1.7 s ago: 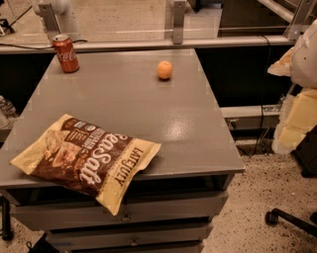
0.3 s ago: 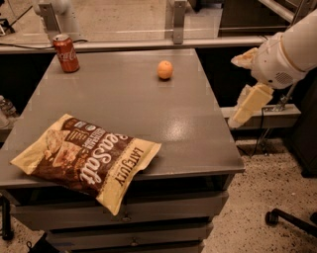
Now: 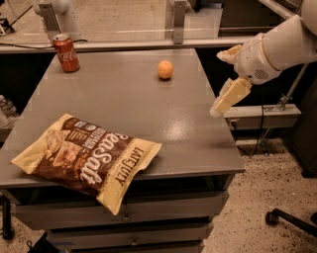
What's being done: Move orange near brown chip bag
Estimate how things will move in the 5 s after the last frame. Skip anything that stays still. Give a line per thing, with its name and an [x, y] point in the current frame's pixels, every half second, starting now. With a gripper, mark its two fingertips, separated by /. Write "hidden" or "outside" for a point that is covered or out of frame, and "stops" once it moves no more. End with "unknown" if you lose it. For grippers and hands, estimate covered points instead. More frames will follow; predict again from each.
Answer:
robot gripper: [217, 55]/[214, 114] [209, 51]/[201, 105] [197, 51]/[186, 100] [186, 53]/[171, 95] [184, 54]/[164, 91] [182, 54]/[160, 87] [174, 55]/[153, 83] [166, 57]/[149, 79] [159, 64]/[148, 77] [154, 68]/[149, 76] [156, 70]/[151, 78]

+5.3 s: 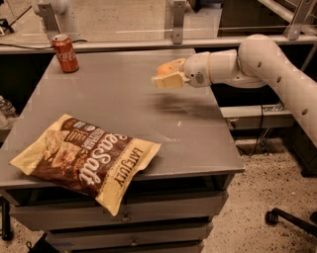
orange: [165, 73] [176, 83] [178, 88] [175, 91] [171, 93] [172, 108] [177, 124] [181, 132] [181, 138] [179, 142] [178, 143]
robot gripper: [158, 72]/[153, 81] [166, 81]/[164, 93] [168, 86]/[167, 99] [165, 89]/[165, 102] [159, 92]/[160, 105] [159, 107]/[162, 122] [163, 122]/[168, 138] [167, 130]/[172, 147] [167, 136]/[173, 154] [164, 140]/[170, 157] [163, 141]/[169, 158]

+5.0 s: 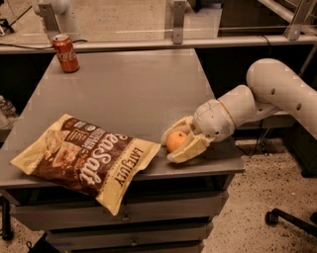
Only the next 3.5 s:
robot gripper: [163, 141]/[169, 158] [162, 137]/[173, 163] [161, 123]/[188, 178] [163, 121]/[189, 177] [172, 100]/[198, 162] [183, 77]/[208, 146] [195, 63]/[216, 134] [202, 57]/[224, 129]

